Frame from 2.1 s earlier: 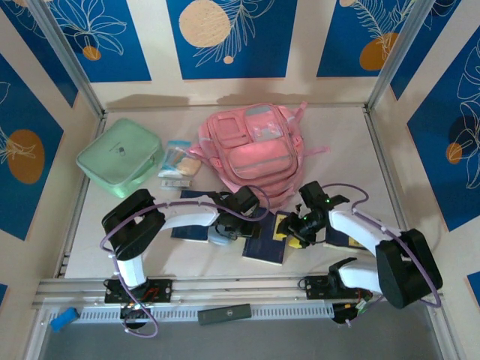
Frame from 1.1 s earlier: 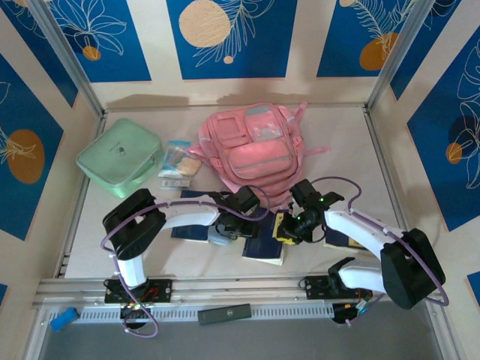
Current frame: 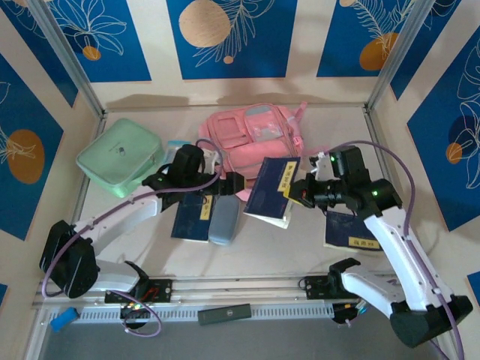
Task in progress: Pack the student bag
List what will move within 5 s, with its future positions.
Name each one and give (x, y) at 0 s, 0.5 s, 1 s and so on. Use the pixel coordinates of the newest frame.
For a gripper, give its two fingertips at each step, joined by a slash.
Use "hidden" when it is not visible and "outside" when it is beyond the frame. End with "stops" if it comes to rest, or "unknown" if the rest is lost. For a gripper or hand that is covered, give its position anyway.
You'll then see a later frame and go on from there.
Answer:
navy book with yellow label: (271, 189) (264, 175) (264, 160) (266, 151) (272, 151) (309, 154) (331, 161) (329, 164) (323, 166) (317, 168) (311, 169)
robot's left gripper: (230, 187)/(246, 185) (247, 177)/(254, 175) (251, 168)/(253, 168) (258, 154)/(259, 153) (255, 159)/(256, 158) (243, 155)/(256, 160) (255, 166)/(265, 182) (261, 171)/(268, 186) (267, 172)/(267, 174) (267, 166)/(267, 166) (264, 136)/(264, 136)
robot's right gripper: (288, 194)/(288, 194) (275, 176)/(275, 177) (279, 177)/(287, 184) (271, 167)/(278, 179) (276, 169)/(277, 170) (312, 168)/(313, 169) (332, 174)/(333, 175) (331, 176)/(331, 177) (330, 177)/(331, 178) (330, 178)/(330, 180) (315, 182)/(316, 184)

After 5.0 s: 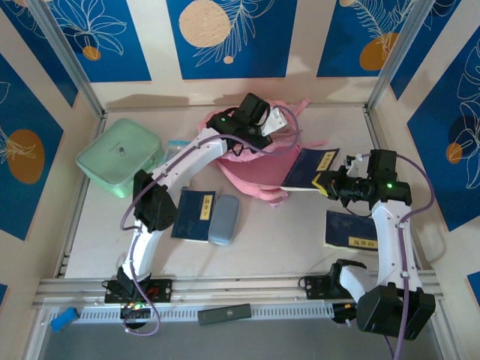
navy book with yellow label: (311, 169) (314, 171) (318, 173) (322, 175) (322, 175) (290, 186) (266, 162) (260, 150) (262, 152) (260, 144) (259, 142)
robot's left gripper: (264, 135)/(264, 136) (265, 119)/(266, 120) (261, 163)/(267, 175) (268, 173)/(273, 183) (271, 176)/(272, 177) (272, 128)/(273, 129) (273, 133)/(274, 133) (269, 129)/(270, 130) stops
robot's right gripper: (315, 182)/(315, 184) (289, 189)/(290, 190) (326, 184)/(327, 186) (325, 186)/(325, 188) (324, 186)/(325, 188) (297, 197)/(298, 199) (269, 166)/(270, 167) (277, 162)/(287, 169) (271, 186)/(276, 188) (277, 159)/(277, 160) (291, 164)/(293, 165)

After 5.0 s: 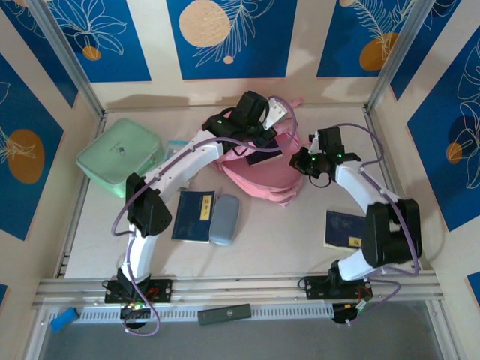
navy book with yellow label: (193, 216) (193, 216) (193, 216) (193, 217) (193, 217) (192, 216) (191, 215) (190, 215) (188, 214) (189, 199) (213, 180)
gray-blue pencil case: (224, 220) (224, 220) (229, 219) (235, 219) stops
robot's left gripper: (270, 129)/(271, 130) (246, 163)/(257, 170) (170, 213)/(188, 211) (158, 224)/(175, 217) (167, 227)/(182, 222) (172, 232)/(182, 228) (173, 232)/(181, 229) (173, 232)/(181, 228) (172, 232)/(182, 228) (167, 208)/(186, 201) (178, 187)/(198, 182)
robot's right gripper: (291, 164)/(292, 165) (279, 188)/(285, 191) (209, 214)/(221, 214) (204, 217)/(218, 217) (204, 217)/(220, 217) (201, 218)/(216, 218) (197, 214)/(209, 215) (199, 213)/(206, 214) (202, 213)/(202, 213) (202, 202)/(202, 202) (229, 179)/(229, 180)

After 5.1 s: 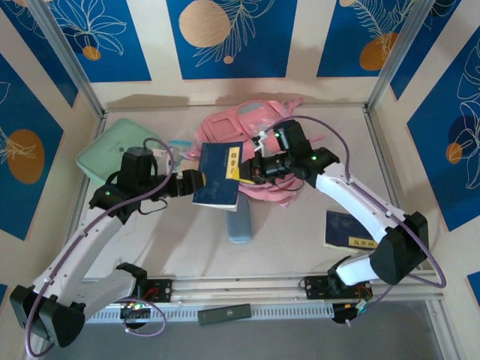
navy book with yellow label: (218, 175) (224, 171) (228, 164) (240, 151) (240, 151) (239, 152) (271, 153) (309, 157) (316, 163) stops
robot's left gripper: (187, 182)/(204, 179) (210, 172)/(216, 170) (217, 164)/(218, 164) (230, 150)/(230, 149) (227, 153)/(228, 151) (227, 153)/(228, 152) (215, 156)/(226, 153) (240, 174)/(254, 182) (256, 179)/(268, 194) (262, 179)/(271, 192) (271, 182)/(271, 182)
robot's right gripper: (235, 177)/(235, 177) (243, 172)/(243, 172) (245, 171)/(251, 175) (248, 171)/(258, 181) (254, 167)/(256, 172) (254, 172)/(255, 173) (283, 168)/(283, 169) (313, 173)/(314, 174) (319, 176)/(319, 177) stops

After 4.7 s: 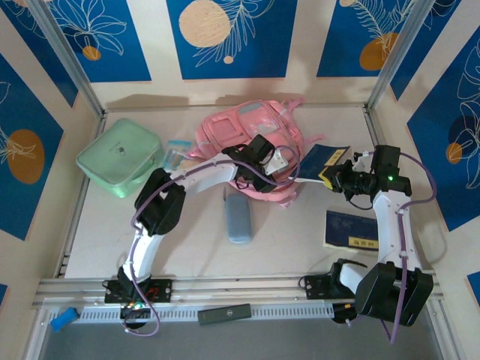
pink backpack: (251, 149) (251, 149) (251, 151) (248, 155) (242, 156) (235, 154) stops
navy book with yellow label: (319, 164) (319, 164) (313, 165) (278, 161) (254, 156) (249, 154) (246, 157) (245, 157) (243, 156) stops
clear zip bag with snack: (180, 160) (180, 160) (180, 160) (179, 160) (177, 164) (175, 170) stops
robot's left gripper: (267, 178)/(272, 187) (271, 180)/(271, 180) (263, 158)/(264, 159) (252, 147)/(252, 148) (245, 139)/(245, 140) stops
robot's right gripper: (322, 176)/(322, 177) (322, 176)/(322, 177) (317, 178)/(318, 179) (284, 182)/(285, 183) (261, 160)/(262, 161) (265, 166)/(265, 166) (265, 171)/(266, 171) (246, 173)/(256, 179) (251, 174)/(252, 174) (247, 171)/(247, 171) (261, 169)/(271, 172)

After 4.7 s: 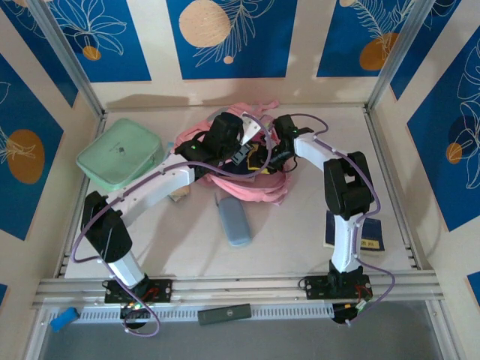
navy book with yellow label: (354, 232) (354, 232) (354, 232) (354, 232) (354, 232) (354, 232) (354, 232) (350, 228) (342, 218) (322, 195) (321, 196)
robot's left gripper: (244, 137)/(245, 137) (244, 138)/(245, 138) (245, 139)/(245, 140) (245, 139)/(245, 140) (246, 140)/(246, 140) (246, 149)/(251, 152) (272, 185)/(285, 189) (279, 195)/(294, 200) (274, 190)/(291, 199) (291, 180)/(307, 188) (299, 191)/(309, 194)
robot's right gripper: (250, 168)/(257, 171) (253, 176)/(258, 178) (243, 187)/(246, 188) (261, 172)/(265, 173) (258, 162)/(263, 164) (286, 164)/(294, 170) (370, 204)/(375, 228) (377, 227)/(379, 256) (345, 206)/(358, 229) (337, 184)/(351, 204) (323, 197)/(331, 213)

